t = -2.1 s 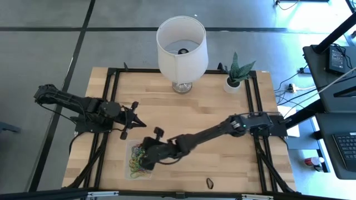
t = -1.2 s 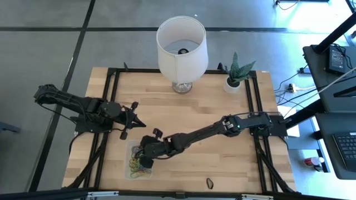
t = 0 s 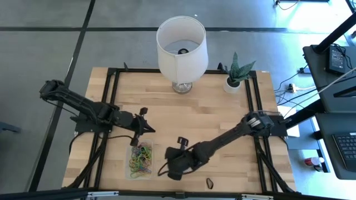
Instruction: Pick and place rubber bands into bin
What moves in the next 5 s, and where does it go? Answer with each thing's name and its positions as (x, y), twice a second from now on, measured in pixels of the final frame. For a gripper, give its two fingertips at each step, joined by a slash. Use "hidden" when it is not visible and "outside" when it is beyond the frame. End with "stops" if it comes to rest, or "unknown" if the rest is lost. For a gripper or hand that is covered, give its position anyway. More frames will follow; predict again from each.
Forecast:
black rubber band: (210, 183) (210, 183) hidden (210, 183) (210, 183) (210, 183) hidden hidden hidden (159, 148) (144, 151)
robot's left gripper: (155, 131)/(155, 132) (157, 126)/(157, 126) (148, 113)/(148, 113) (141, 113)/(141, 113) stops
robot's right gripper: (170, 157)/(170, 157) (198, 167)/(198, 167) (211, 181)/(211, 181) (219, 189)/(219, 189) (219, 192)/(219, 192) (216, 186)/(218, 185) (210, 182)/(214, 181) (206, 176)/(207, 176) (180, 149)/(180, 149) (156, 149)/(156, 149) (143, 154)/(143, 152)

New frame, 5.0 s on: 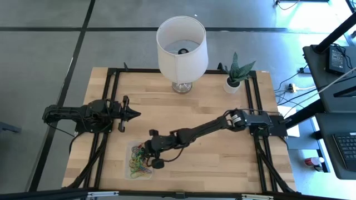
robot's right gripper: (143, 154)/(143, 152) (146, 149)/(145, 143) (158, 144)/(157, 141) (167, 135)/(167, 135) (189, 131)/(189, 131) (210, 125)/(210, 125) (220, 121)/(220, 121) (224, 118)/(224, 118) stops

